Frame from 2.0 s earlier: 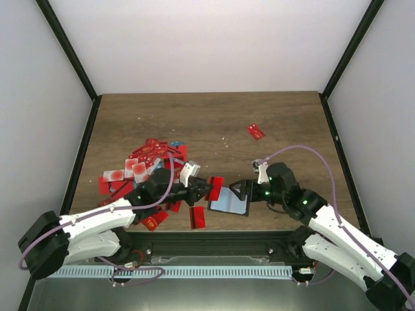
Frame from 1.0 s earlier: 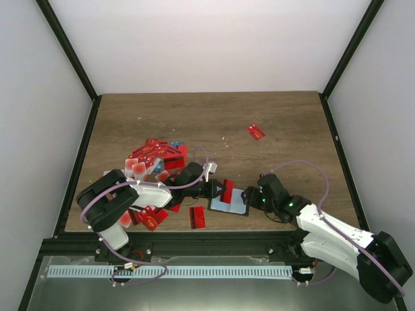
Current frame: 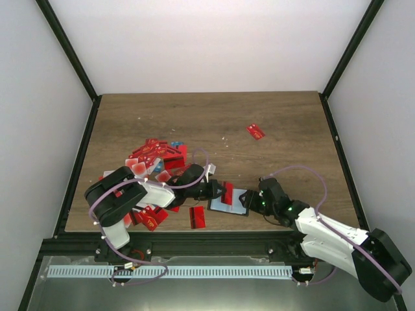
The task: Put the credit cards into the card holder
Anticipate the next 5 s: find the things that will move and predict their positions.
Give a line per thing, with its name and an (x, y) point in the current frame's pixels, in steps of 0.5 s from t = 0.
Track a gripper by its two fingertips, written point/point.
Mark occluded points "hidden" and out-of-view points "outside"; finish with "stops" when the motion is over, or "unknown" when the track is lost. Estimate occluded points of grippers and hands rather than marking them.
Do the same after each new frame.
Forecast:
red card with black stripe: (227, 193) (228, 195) (229, 198) (230, 200) (234, 200) stops
robot's left gripper: (226, 191)/(226, 191) (227, 192)/(227, 192) (228, 195)/(228, 195) (229, 198)/(229, 198) (235, 197)/(235, 197) (238, 198)/(238, 198) (240, 199)/(240, 199) (235, 199)/(241, 198) (225, 196)/(238, 195) (183, 185)/(202, 183) (146, 207)/(161, 199)
robot's right gripper: (240, 198)/(250, 202) (240, 198)/(250, 202) (240, 198)/(250, 202) (240, 198)/(250, 202) (241, 198)/(250, 202) (241, 198)/(250, 202) (241, 198)/(250, 202) (243, 198)/(253, 202) (244, 196)/(254, 200) (221, 193)/(229, 193) (169, 206)/(175, 203)

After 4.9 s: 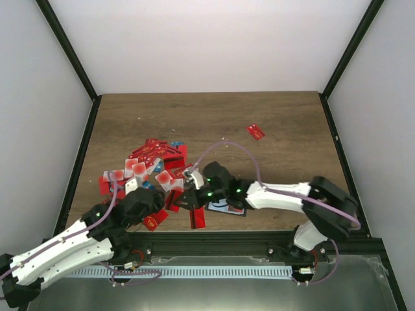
red VIP card: (154, 220) (155, 220) (156, 220) (156, 220) (157, 219) (158, 218) (160, 217) (164, 214) (166, 212) (166, 210) (178, 198)
robot's left gripper: (149, 203)/(164, 195) (137, 218)/(151, 207) (137, 217)/(150, 206) (139, 214)/(152, 204) (146, 212)/(155, 204) (149, 212)/(157, 205) (152, 211)/(158, 206) (155, 211)/(159, 208) (162, 207)/(163, 206) (161, 205)/(161, 205) (174, 186)/(174, 186)
robot's right gripper: (174, 203)/(180, 200) (151, 208)/(156, 205) (150, 208)/(153, 206) (152, 206)/(154, 205) (164, 212)/(165, 212) (165, 212)/(166, 212) (164, 208)/(165, 208) (165, 204)/(166, 204) (165, 205)/(166, 205) (172, 198)/(174, 197) (201, 183)/(208, 181)

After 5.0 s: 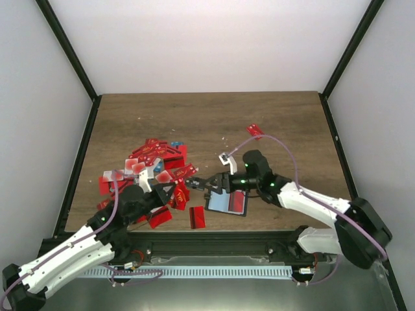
red VIP card: (179, 197) (198, 185) (207, 184) (216, 182) (235, 197) (236, 203) (235, 203) (233, 202) (232, 200) stops
robot's left gripper: (176, 185)/(177, 185) (195, 179)/(195, 179) (201, 179)/(201, 179) (201, 178)/(206, 180) (200, 186)/(207, 187) (206, 191)/(211, 192) (206, 195)/(210, 196) (207, 197)/(210, 197) stops
robot's right gripper: (202, 185)/(210, 183) (208, 192)/(210, 190) (209, 192)/(209, 191) (216, 189)/(216, 189) (237, 201)/(237, 201) (239, 209)/(239, 209) (235, 208)/(235, 208) (234, 207)/(234, 207) (233, 205)/(233, 205) stops

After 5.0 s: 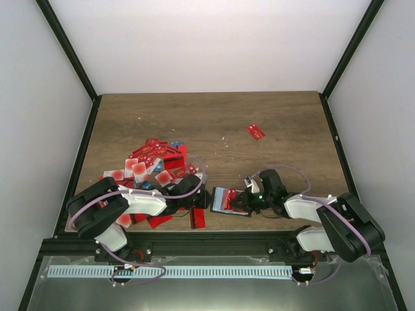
red VIP card: (230, 200) (228, 201) (226, 202) (225, 202) (225, 203) (225, 203) (225, 203) (222, 203) (220, 203) stops
robot's left gripper: (210, 200)/(213, 200) (211, 201)/(213, 201) (210, 201)/(212, 201) (210, 202)/(212, 202) (209, 202)/(211, 202) (209, 203)/(211, 203) (209, 203)/(211, 203) (208, 203)/(210, 203) (202, 203)/(204, 203) (195, 200)/(199, 200) (209, 206)/(213, 206)
robot's right gripper: (230, 204)/(230, 204) (230, 206)/(230, 206) (229, 207)/(229, 207) (227, 207)/(227, 207) (225, 208)/(226, 209) (226, 206)/(230, 209) (222, 205)/(231, 208) (215, 206)/(228, 208) (215, 206)/(232, 207) (217, 203)/(230, 203) (218, 201)/(224, 201)

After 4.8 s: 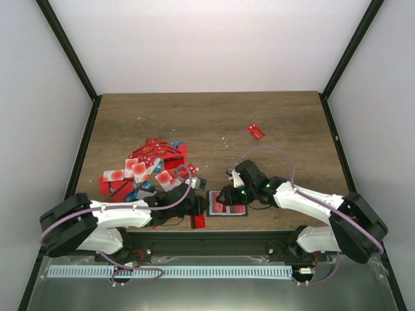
robot's left gripper: (205, 204)/(209, 204) (212, 205)/(216, 206) (212, 206)/(217, 206) (209, 204)/(214, 205) (212, 205)/(217, 205) (208, 202)/(214, 202) (210, 204)/(216, 205) (214, 203)/(220, 204) stops
robot's right gripper: (217, 200)/(224, 200) (220, 201)/(224, 201) (222, 204)/(225, 204) (224, 204)/(224, 204) (223, 204)/(223, 204) (223, 204)/(223, 204) (223, 204)/(223, 204) (225, 204)/(225, 204) stops

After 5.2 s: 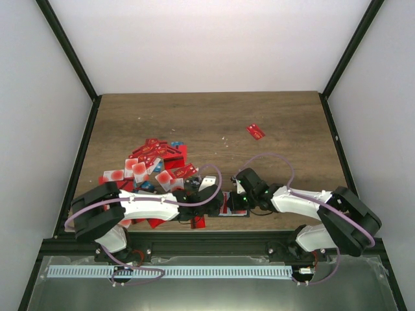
black card holder with clear sleeves: (229, 204) (229, 204) (229, 204) (229, 204) (230, 204) (234, 204) (238, 205) stops
red card with black stripe: (239, 203) (239, 203) (239, 203) (239, 203) (241, 203) (244, 204) (248, 205) stops
red VIP card: (220, 203) (220, 203) (220, 203) (220, 203) (222, 203) (226, 203) (230, 203) hidden hidden (248, 205) (248, 205)
robot's left gripper: (213, 201)/(220, 202) (212, 203)/(219, 204) (213, 203)/(220, 204) (214, 203)/(221, 204) (217, 201)/(224, 202) (223, 201)/(230, 202) (232, 199)/(238, 200) (244, 198)/(250, 200) (249, 202)/(257, 204) (196, 197)/(212, 199) (167, 195)/(174, 194)
robot's right gripper: (227, 205)/(227, 205) (227, 205)/(227, 205) (227, 205)/(227, 205) (228, 205)/(228, 205) (229, 205)/(229, 205) (232, 204)/(232, 204) (239, 200)/(239, 200) (253, 192)/(253, 193) (253, 181)/(256, 182) (220, 193)/(223, 193) (193, 197)/(197, 197)

